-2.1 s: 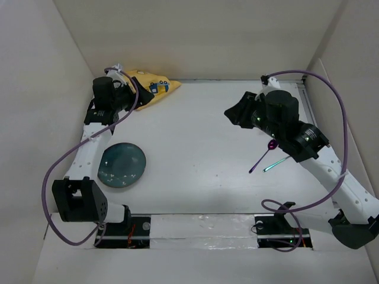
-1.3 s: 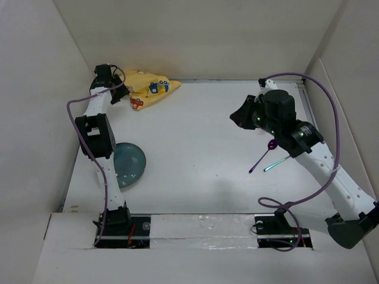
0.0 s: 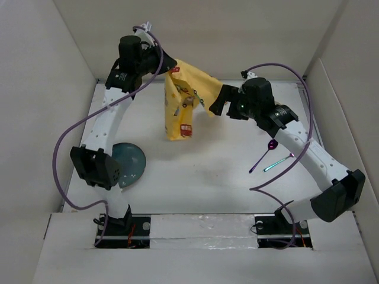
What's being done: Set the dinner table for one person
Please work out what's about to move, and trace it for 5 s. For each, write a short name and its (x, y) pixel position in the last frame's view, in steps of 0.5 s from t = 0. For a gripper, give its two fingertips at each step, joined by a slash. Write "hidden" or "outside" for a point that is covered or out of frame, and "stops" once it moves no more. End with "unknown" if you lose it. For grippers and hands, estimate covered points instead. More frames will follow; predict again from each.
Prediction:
yellow vehicle-print placemat: (188, 98) (202, 143) (203, 142) (203, 140) (203, 140) (203, 140) (203, 140) (203, 140) (203, 140) (203, 139) (203, 136)
robot's left gripper: (176, 63)/(177, 62) (194, 125)/(195, 125) (173, 111)/(185, 109) (179, 164)/(189, 166) (179, 181)/(193, 183) (184, 169)/(185, 169) (172, 139)/(173, 139) (185, 169)/(190, 172) (185, 174)/(191, 177) (183, 171)/(184, 172) (157, 124)/(158, 124)
robot's right gripper: (210, 107)/(228, 111) (221, 133)/(238, 137) (225, 143)/(236, 147) (227, 150)/(237, 153) (230, 144)/(239, 148) (233, 145)/(243, 149) (234, 148)/(242, 151) (242, 147)/(244, 148) (243, 146)/(249, 150) (246, 145)/(254, 150) (244, 156)/(252, 160)

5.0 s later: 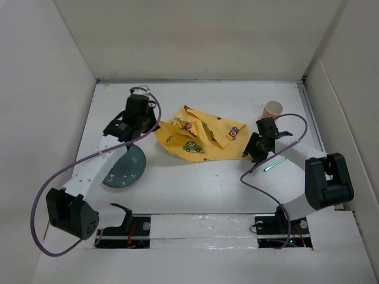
yellow vehicle-print placemat: (203, 136) (200, 136) (199, 137) (198, 111) (194, 92) (191, 96) (192, 87) (194, 93) (197, 123) (198, 126) (198, 128)
robot's left gripper: (157, 124)/(158, 124) (151, 126)/(152, 126) (154, 124)/(156, 124) (156, 90)/(157, 90) (111, 68)/(112, 67) (106, 57)/(106, 56) (114, 45)/(114, 44) (131, 115)/(131, 114) (135, 140)/(136, 139) (136, 149)/(137, 148) (133, 153)/(136, 150)
robot's right gripper: (244, 156)/(252, 160) (244, 150)/(252, 154) (243, 156)/(246, 157) (242, 133)/(242, 133) (275, 72)/(275, 72) (255, 56)/(255, 56) (258, 34)/(258, 34) (252, 107)/(252, 107) (254, 142)/(254, 142) (258, 144)/(258, 144) (256, 145)/(257, 146)

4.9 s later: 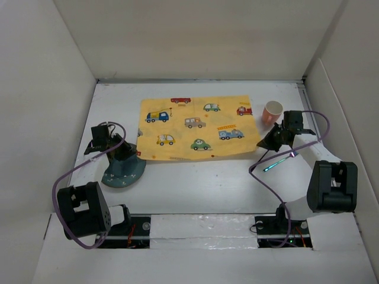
dark teal plate: (121, 165) (121, 165) (121, 165) (121, 165) (120, 165) (119, 165) (170, 127) (197, 112) (197, 122) (198, 125) (198, 125)
robot's left gripper: (134, 152)/(135, 150) (130, 140)/(134, 137) (138, 104)/(139, 104) (150, 123)/(153, 121) (149, 131)/(153, 130) (132, 116)/(139, 114) (136, 114)/(145, 112) (155, 124)/(163, 123) (157, 133)/(164, 132) (155, 132)/(162, 130) (152, 115)/(153, 114)
robot's right gripper: (257, 144)/(257, 144) (255, 144)/(259, 147) (194, 154)/(198, 155) (141, 175)/(151, 178) (130, 177)/(133, 178) (137, 179)/(137, 179) (185, 115)/(185, 115) (208, 125)/(208, 126) (207, 135)/(207, 136) (205, 134)/(211, 142) (245, 117)/(245, 117)

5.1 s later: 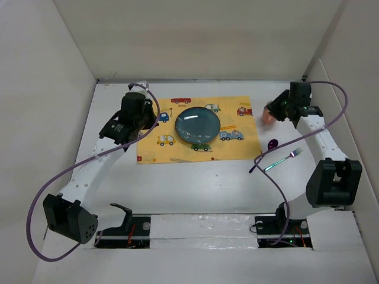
pink mug: (272, 112) (273, 112) (268, 105) (248, 92) (246, 98) (249, 100) (248, 100) (246, 100) (243, 100) stops
robot's left gripper: (155, 118)/(156, 118) (158, 119)/(161, 119) (158, 119)/(160, 119) (160, 120)/(163, 120) (161, 121)/(164, 121) (162, 121)/(165, 121) (164, 122)/(166, 122) (164, 122)/(166, 122) (164, 122)/(166, 122) (164, 122)/(167, 122) (174, 124)/(177, 124)
robot's right gripper: (264, 107)/(268, 112) (280, 112)/(285, 118) (281, 107)/(281, 107) (256, 97)/(256, 97) (255, 96)/(256, 97) (252, 89)/(257, 93) (258, 96)/(263, 99) (261, 97)/(261, 97) (255, 91)/(255, 91) (250, 95)/(254, 98) (260, 83)/(261, 84)

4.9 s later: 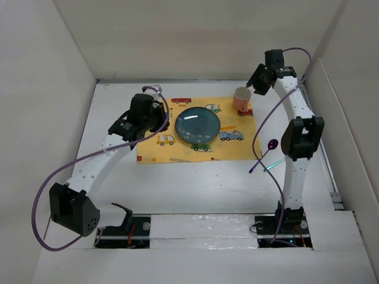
purple spoon: (264, 156) (264, 156) (264, 156) (264, 156) (265, 156) (267, 156) (253, 120) (227, 133) (231, 131) stops
robot's left gripper: (167, 123)/(169, 123) (226, 142)/(230, 144) (227, 156)/(231, 159) (213, 157)/(217, 160) (209, 153)/(213, 155) (208, 151)/(212, 154) (190, 134)/(195, 136) (184, 133)/(188, 134) (183, 136)/(188, 137) (184, 139)/(189, 140) (183, 146)/(188, 147)
robot's right gripper: (249, 86)/(255, 91) (293, 91)/(293, 91) (284, 150)/(286, 153) (264, 150)/(267, 153) (266, 150)/(269, 152) (272, 152)/(272, 152) (253, 107)/(253, 107) (227, 126)/(227, 126) (233, 126)/(233, 126) (233, 121)/(234, 121) (282, 154)/(285, 158)

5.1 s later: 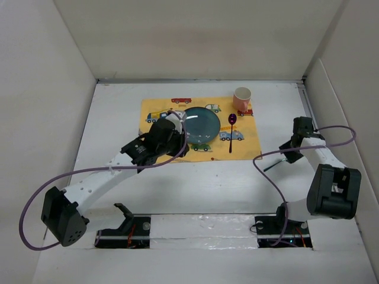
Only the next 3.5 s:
iridescent fork: (283, 160) (283, 159) (281, 153) (222, 142) (163, 132) (164, 137) stops
robot's left gripper: (184, 147)/(189, 148) (183, 148)/(188, 149) (174, 145)/(178, 146) (156, 129)/(166, 128) (145, 135)/(156, 133) (145, 143)/(154, 141) (144, 144)/(154, 142) (151, 110)/(165, 108)
robot's right gripper: (283, 154)/(287, 160) (283, 156)/(287, 160) (286, 148)/(286, 148) (213, 100)/(213, 100) (162, 127)/(162, 127) (164, 134)/(164, 134) (160, 131)/(167, 132) (170, 83)/(187, 88)

